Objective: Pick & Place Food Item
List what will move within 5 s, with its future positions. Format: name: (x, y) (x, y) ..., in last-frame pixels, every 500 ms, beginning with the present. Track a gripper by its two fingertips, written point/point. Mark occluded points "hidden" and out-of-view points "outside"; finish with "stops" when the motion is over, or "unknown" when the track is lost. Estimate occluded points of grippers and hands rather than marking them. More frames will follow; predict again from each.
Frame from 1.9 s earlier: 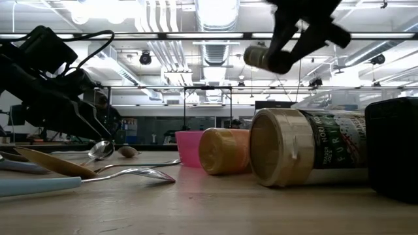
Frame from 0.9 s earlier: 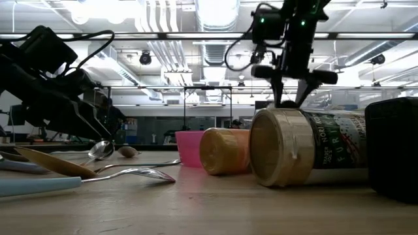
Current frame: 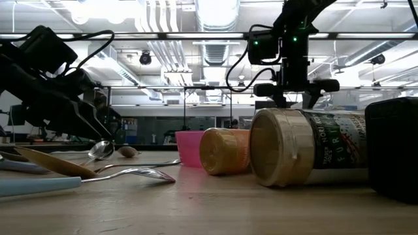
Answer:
robot's right gripper: (284, 124)/(301, 123) (282, 124)/(302, 123) (254, 85)/(272, 87) (250, 43)/(258, 48) (244, 2)/(232, 23) (270, 61)/(248, 74) (271, 99)/(249, 103) (273, 133)/(252, 132) (279, 140)/(257, 139) (283, 159)/(261, 155) (278, 155)/(256, 151)

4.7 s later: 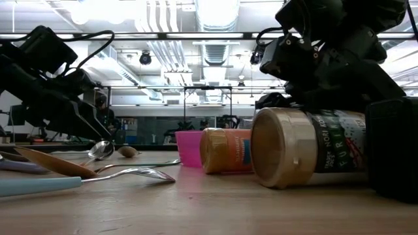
orange turmeric jar: (244, 151) (244, 151) (244, 151) (244, 151) (244, 151) (248, 140) (258, 86) (259, 48) (269, 69) (274, 91) (269, 100)
robot's right gripper: (282, 158)/(260, 155) (277, 154)/(256, 151) (276, 154)/(259, 152) (277, 154)/(259, 152) (277, 154)/(260, 153) (281, 150)/(264, 149) (278, 80)/(271, 92) (269, 41)/(275, 53) (271, 67)/(283, 75) (270, 90)/(283, 97) (263, 104)/(277, 107)

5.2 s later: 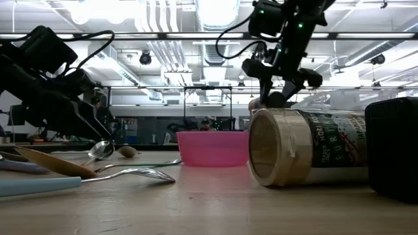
robot's right gripper: (262, 103)/(277, 105) (263, 106)/(279, 107) (264, 122)/(280, 122) (259, 120)/(282, 121) (250, 97)/(272, 100) (237, 45)/(256, 50) (254, 4)/(261, 20) (285, 37)/(272, 52) (293, 41)/(270, 64) (311, 103)/(275, 116) (317, 144)/(274, 151)

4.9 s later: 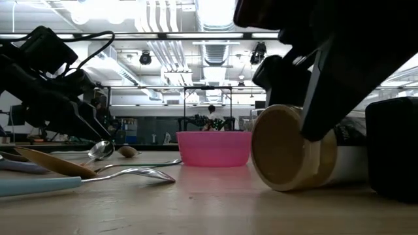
nori furikake jar: (318, 148) (309, 147) (300, 145) (298, 145) (298, 145) (298, 145) (292, 124) (283, 90) (274, 56) (273, 58) (275, 92)
robot's right gripper: (313, 142)/(272, 149) (291, 149)/(260, 146) (265, 158)/(253, 149) (253, 155)/(248, 149) (256, 156)/(257, 151) (257, 155)/(257, 151) (258, 156)/(258, 151) (253, 141)/(255, 138) (242, 54)/(256, 58) (253, 51)/(269, 53) (258, 93)/(275, 93)

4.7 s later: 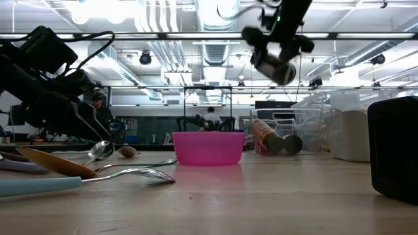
nori furikake jar: (274, 67) (276, 109) (279, 125) (279, 126) (280, 141) stops
robot's right gripper: (256, 68)/(273, 70) (261, 105)/(278, 105) (263, 123)/(280, 122) (262, 125)/(282, 123) (258, 123)/(278, 121) (255, 112)/(274, 112) (250, 73)/(268, 77) (261, 19)/(272, 30) outside/(287, 18) (396, 28)/(337, 63) outside/(355, 69)

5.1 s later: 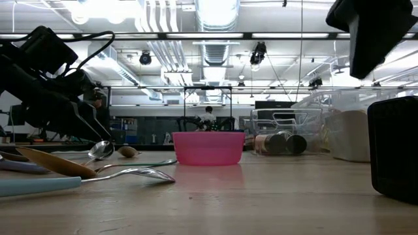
black rectangular tin: (407, 149) (407, 149) (403, 149) (399, 149) (395, 149) (394, 149) (393, 149) (371, 116) (307, 57) (278, 54) (274, 74)
robot's right gripper: outside/(361, 76) outside/(367, 113) outside/(361, 150) (389, 159)/(357, 157) (378, 158)/(361, 157) (378, 159)/(361, 157) (377, 158)/(358, 157) (333, 120)/(324, 121) (266, 32)/(272, 36) (260, 48)/(268, 51) (261, 90)/(270, 90)

